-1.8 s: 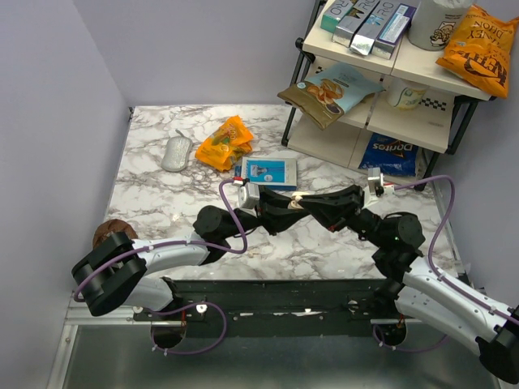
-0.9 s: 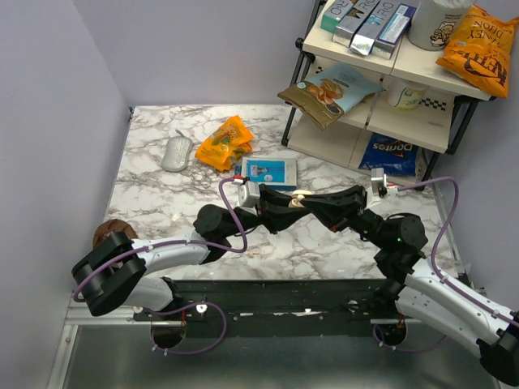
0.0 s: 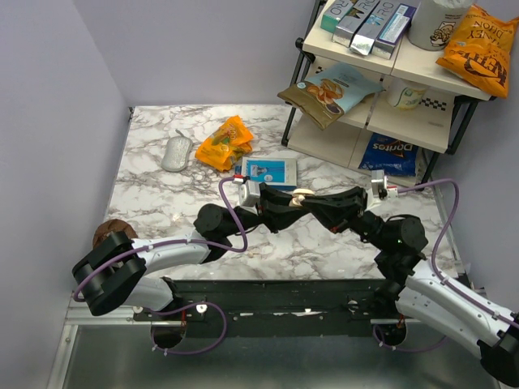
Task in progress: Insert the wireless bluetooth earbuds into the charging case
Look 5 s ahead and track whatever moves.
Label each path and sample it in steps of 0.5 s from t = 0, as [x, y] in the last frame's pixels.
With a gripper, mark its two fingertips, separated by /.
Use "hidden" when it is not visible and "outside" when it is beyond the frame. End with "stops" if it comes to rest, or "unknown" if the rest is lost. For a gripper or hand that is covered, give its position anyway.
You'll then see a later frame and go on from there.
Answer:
beige charging case: [300, 198] [299, 196] [271, 197] [243, 198] [217, 199] [210, 202] [209, 203] [210, 203] [210, 203] [212, 202] [219, 199]
robot's left gripper: [310, 200]/[311, 207] [310, 200]/[311, 207] [279, 197]/[283, 203] [237, 192]/[242, 198] [225, 198]/[231, 203] [216, 201]/[222, 206] stops
robot's right gripper: [303, 198]/[304, 197] [301, 202]/[304, 192] [316, 200]/[323, 190] [274, 241]/[283, 233] [256, 257]/[265, 249] [245, 254]/[253, 248] [246, 257]/[252, 252] [245, 256]/[253, 250] [244, 254]/[251, 249] [246, 252]/[249, 250] [256, 243]/[259, 242]

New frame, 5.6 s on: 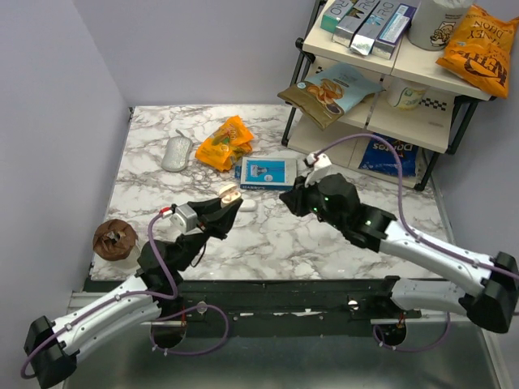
beige charging case: [230, 195] [255, 191] [277, 190] stops
beige earbud: hidden hidden [305, 179] [298, 182] [290, 185] [288, 186] [284, 187] [283, 187] stops
robot's left gripper: [236, 194]/[242, 198] [262, 187]/[268, 193] [284, 190]/[288, 196] stops
robot's right gripper: [281, 195]/[284, 193] [304, 184]/[306, 182] [304, 180]/[307, 177] [294, 183]/[297, 181] [290, 185]/[292, 182] [289, 185]/[291, 182] [286, 185]/[289, 182] [287, 183]/[290, 180] [288, 182]/[291, 179] [286, 186]/[289, 182] [283, 191]/[291, 182]

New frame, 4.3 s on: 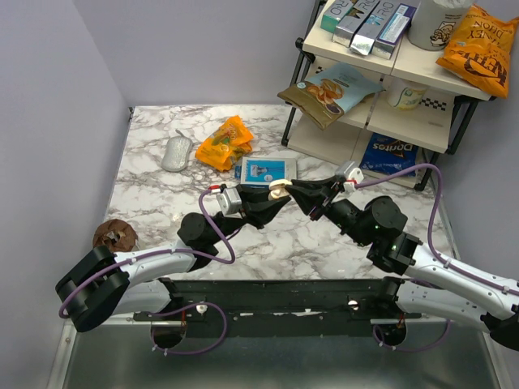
beige charging case: [279, 189] [279, 189] [277, 189] [265, 190] [240, 192] [234, 198] [234, 199] [234, 199] [235, 199] [246, 201] [266, 206]
robot's left gripper: [287, 189]/[290, 196] [287, 189]/[290, 196] [287, 189]/[290, 196] [274, 191]/[278, 196] [245, 189]/[250, 194] [241, 197]/[246, 202] [241, 197]/[246, 202] [241, 197]/[246, 202] [241, 197]/[246, 202] [249, 196]/[254, 201] [271, 205]/[274, 212]
robot's right gripper: [287, 184]/[289, 181] [284, 190]/[290, 182] [283, 191]/[292, 181] [304, 182]/[318, 175] [286, 218]/[299, 214] [278, 222]/[289, 220] [276, 221]/[285, 219] [278, 222]/[283, 221] [280, 218]/[282, 218] [299, 189]/[300, 188] [320, 199]/[322, 198]

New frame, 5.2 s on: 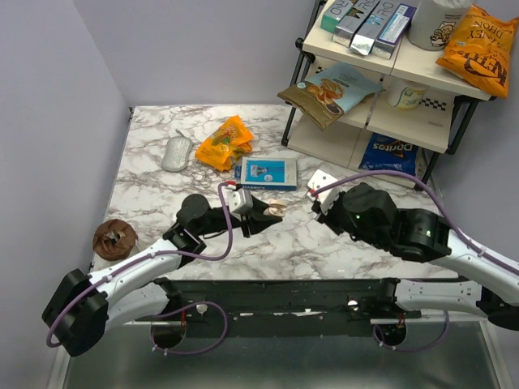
robot's right gripper: [315, 206]/[317, 204] [305, 204]/[307, 202] [295, 203]/[296, 201] [290, 207]/[292, 204] [291, 208]/[293, 205] [292, 208]/[294, 206] [289, 211]/[291, 209] [291, 211]/[292, 209] [292, 212]/[293, 210] [295, 210]/[296, 208] [296, 208]/[297, 206]

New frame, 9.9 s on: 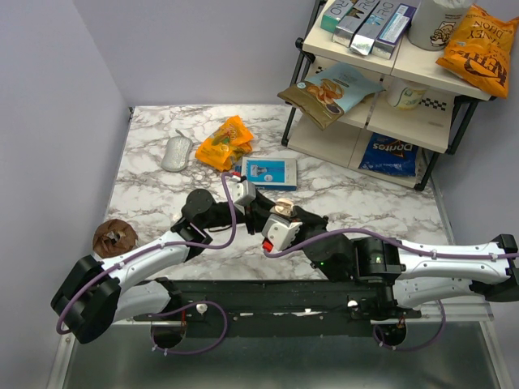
beige charging case: [283, 207] [283, 208] [283, 208] [282, 209] [281, 205] [281, 202] [281, 202] [271, 201] [267, 203] [265, 210] [261, 211]
robot's left gripper: [288, 211]/[289, 217] [288, 211]/[289, 217] [287, 211]/[288, 218] [287, 211]/[288, 218] [285, 210]/[286, 216] [285, 206]/[286, 213] [285, 207]/[287, 213] [282, 204]/[284, 210] [270, 204]/[274, 209] [270, 213]/[275, 218] [265, 212]/[270, 217]
robot's right gripper: [292, 209]/[293, 207] [292, 210]/[293, 208] [292, 211]/[293, 208] [292, 211]/[293, 209] [292, 214]/[292, 212] [291, 215]/[292, 213] [295, 205]/[296, 202] [305, 194]/[311, 188] [339, 205]/[352, 206] [341, 226]/[351, 231] [347, 233]/[357, 239]

